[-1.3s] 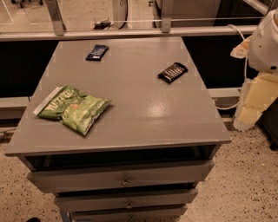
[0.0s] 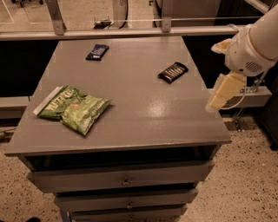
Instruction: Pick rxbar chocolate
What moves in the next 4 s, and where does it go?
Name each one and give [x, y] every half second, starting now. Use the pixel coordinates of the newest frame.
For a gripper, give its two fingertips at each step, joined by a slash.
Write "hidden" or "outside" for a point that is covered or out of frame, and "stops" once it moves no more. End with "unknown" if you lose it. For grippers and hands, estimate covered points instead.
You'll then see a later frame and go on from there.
black rxbar chocolate bar: [173, 72] [173, 72] [173, 72] [173, 72] [173, 72] [174, 71] [174, 70] [172, 67] [168, 55]
robot gripper: [211, 109]/[213, 49] [191, 94]/[200, 46] [177, 83]/[192, 46] [169, 77]/[187, 48] [169, 76]/[188, 53] [169, 71]/[181, 58] [170, 68]/[173, 63] [172, 61]/[172, 57] [171, 48]/[171, 44]

